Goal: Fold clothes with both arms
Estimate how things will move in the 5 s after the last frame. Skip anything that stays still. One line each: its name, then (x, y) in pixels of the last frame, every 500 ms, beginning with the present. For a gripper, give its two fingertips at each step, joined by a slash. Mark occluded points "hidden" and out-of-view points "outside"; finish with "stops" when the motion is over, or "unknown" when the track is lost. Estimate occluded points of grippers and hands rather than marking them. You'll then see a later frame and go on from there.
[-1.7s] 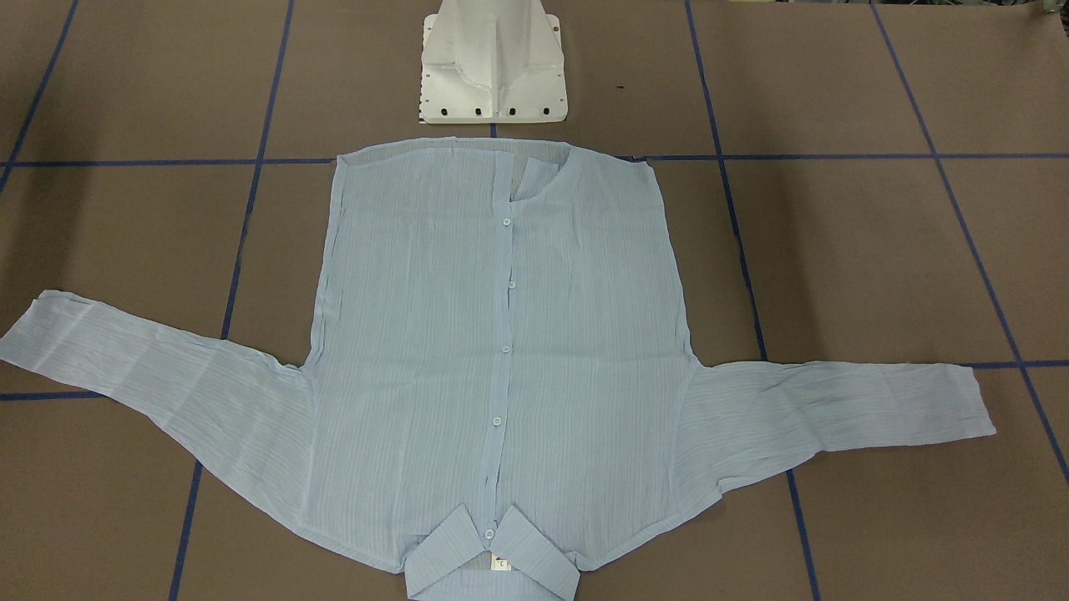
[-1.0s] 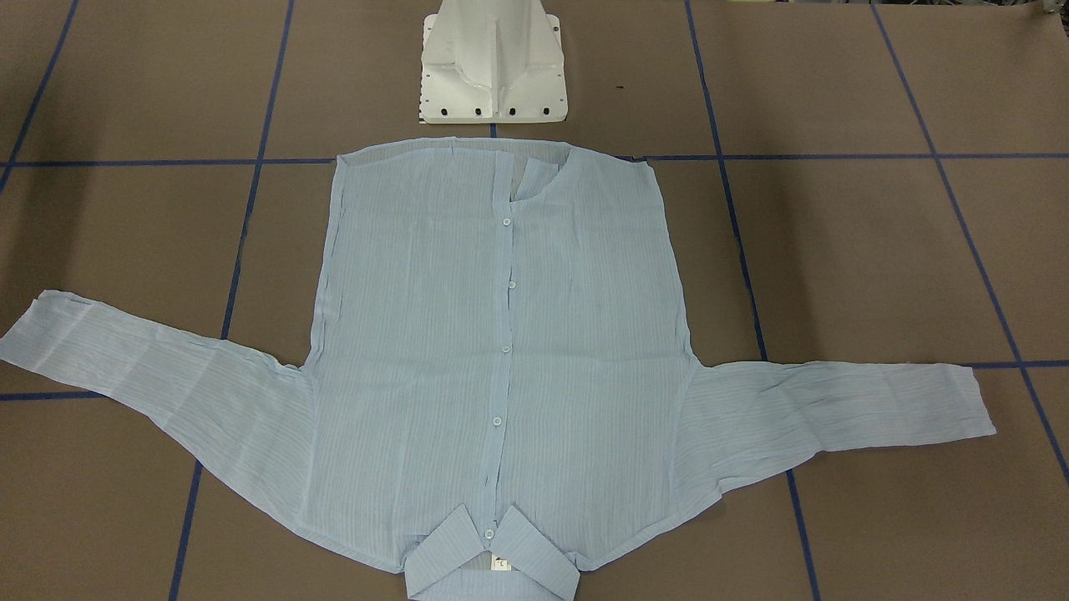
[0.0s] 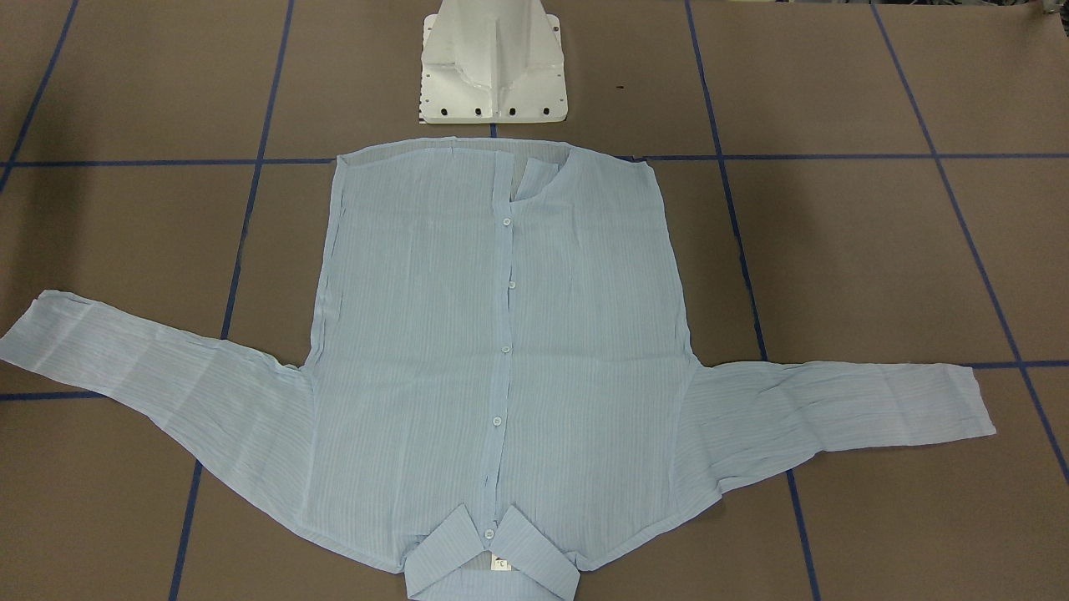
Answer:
robot's right gripper: outside outside outside (32, 296)/outside (55, 293)/outside (64, 296)/(10, 307) (63, 299)/(18, 308) (65, 300)/(23, 308) (61, 302)/(31, 308) (46, 304)/(46, 304) (52, 288)/(51, 288)

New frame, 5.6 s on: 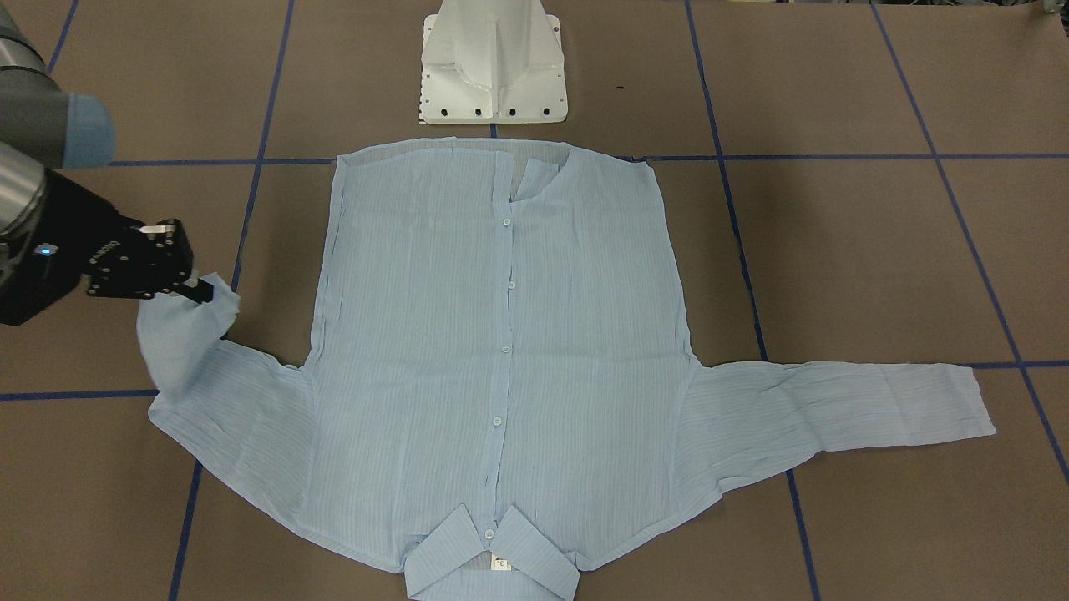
light blue button-up shirt: (504, 372) (530, 372) stops
robot's left gripper: outside outside outside outside outside outside outside outside outside outside/(1051, 275) outside/(1011, 300)
robot's right gripper: (212, 298)/(211, 298) (415, 344)/(415, 344) (526, 380)/(525, 380) (575, 376)/(574, 376) (585, 379)/(585, 379) (612, 375)/(599, 380) (673, 347)/(611, 373) (637, 346)/(570, 363) (538, 343)/(470, 355) (395, 325)/(322, 340) (264, 318)/(186, 339)

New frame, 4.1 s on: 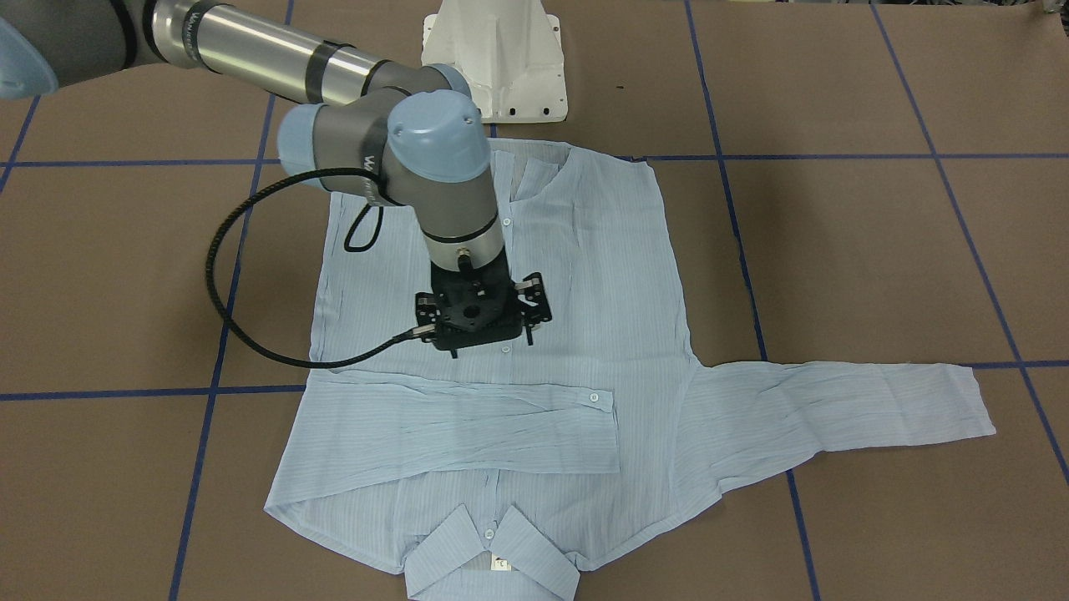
robot's left gripper: outside outside/(1036, 283) (1067, 305)/(1001, 303) (1028, 318)/(970, 319) (1024, 324)/(968, 325) (1016, 324)/(961, 326) (984, 328)/(929, 328) (976, 356)/(922, 356) (979, 367)/(931, 369) (980, 368)/(937, 370) (979, 368)/(943, 370)
robot's right gripper: (503, 338)/(434, 350) (355, 323)/(281, 340) (247, 313)/(169, 334) (207, 295)/(129, 317) (185, 280)/(107, 304) (172, 261)/(94, 285) stops

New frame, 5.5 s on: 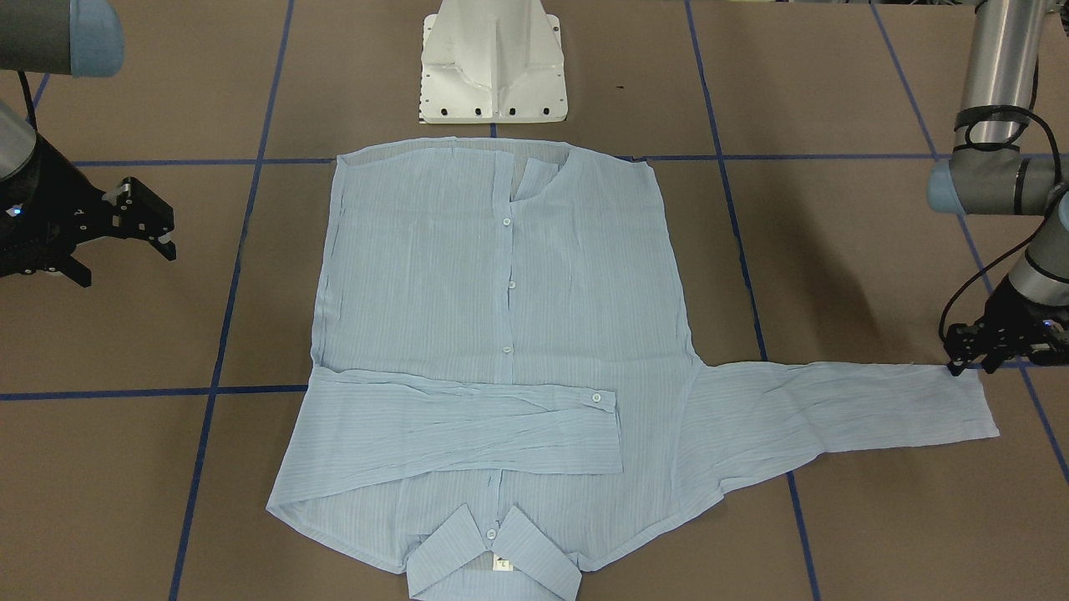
robot's left gripper: (983, 369)/(951, 371) (1001, 374)/(968, 376) (998, 377)/(966, 380) (996, 378)/(964, 380) (996, 377)/(963, 380) (994, 375)/(962, 378) (989, 374)/(957, 377) (980, 373)/(953, 375) (964, 376)/(963, 376) (950, 378)/(949, 378) (858, 390)/(857, 391)
robot's right gripper: (173, 256)/(94, 281) (172, 252)/(94, 277) (169, 249)/(91, 274) (168, 246)/(89, 271) (168, 247)/(89, 272) (167, 247)/(88, 272) (166, 248)/(87, 272) (164, 248)/(85, 272) (161, 248)/(81, 273) (150, 246)/(70, 269) (118, 240)/(40, 256)

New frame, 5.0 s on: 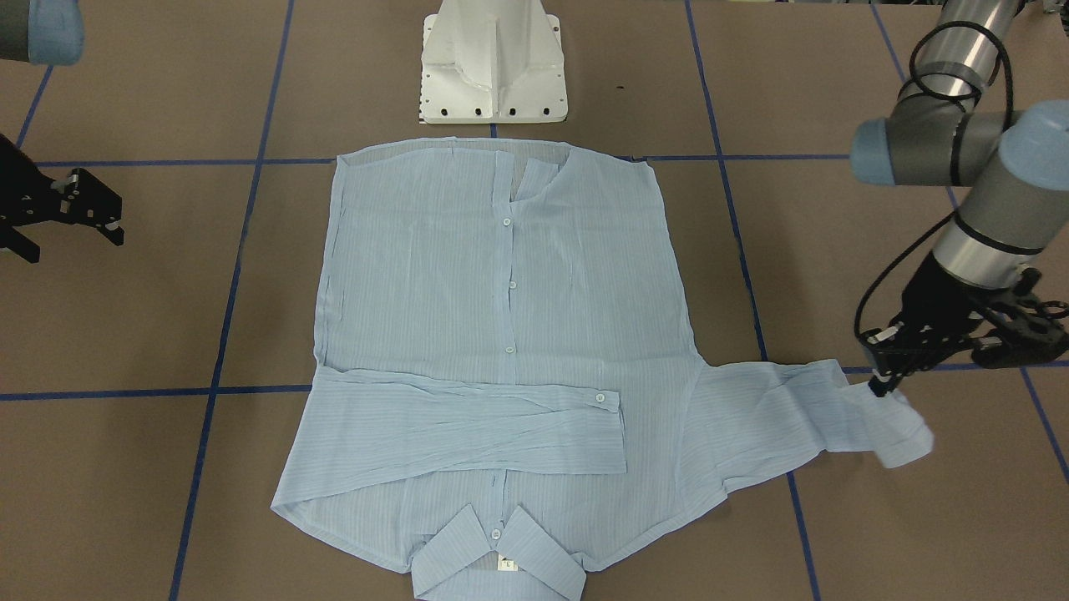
light blue button-up shirt: (531, 372) (511, 367) (493, 362) stops
robot's left gripper: (878, 391)/(877, 391) (618, 348)/(617, 348) (460, 281)/(459, 281) (435, 317)/(433, 317) (359, 279)/(342, 278) (424, 266)/(367, 258) (551, 241)/(494, 231) (650, 207)/(595, 199) (677, 182)/(623, 172) stops
robot's right gripper: (121, 241)/(43, 257) (96, 237)/(19, 249) (91, 239)/(14, 250) (91, 241)/(14, 251) (95, 243)/(18, 254) (99, 244)/(22, 255) (156, 242)/(86, 251) (281, 207)/(220, 213) (361, 162)/(307, 165) (389, 152)/(338, 154) (387, 164)/(336, 165)

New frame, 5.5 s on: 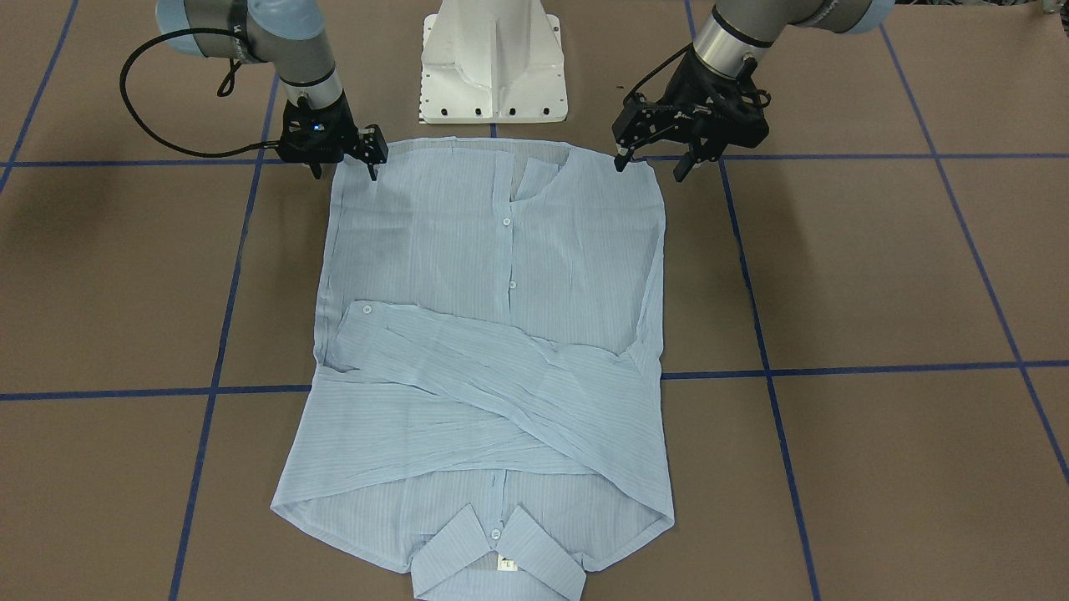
robot's left gripper: (673, 180)/(619, 170) (672, 181)/(618, 171) (671, 181)/(617, 171) (671, 181)/(617, 171) (670, 180)/(615, 170) (669, 182)/(615, 172) (669, 182)/(615, 171) (669, 182)/(614, 172) (671, 186)/(617, 177) (677, 191)/(623, 184) (648, 165)/(600, 167)
robot's right gripper: (373, 179)/(322, 178) (366, 175)/(321, 173) (362, 174)/(324, 172) (356, 173)/(326, 170) (354, 171)/(326, 168) (354, 170)/(328, 168) (353, 170)/(329, 168) (342, 168)/(342, 168) (349, 165)/(349, 165) stops

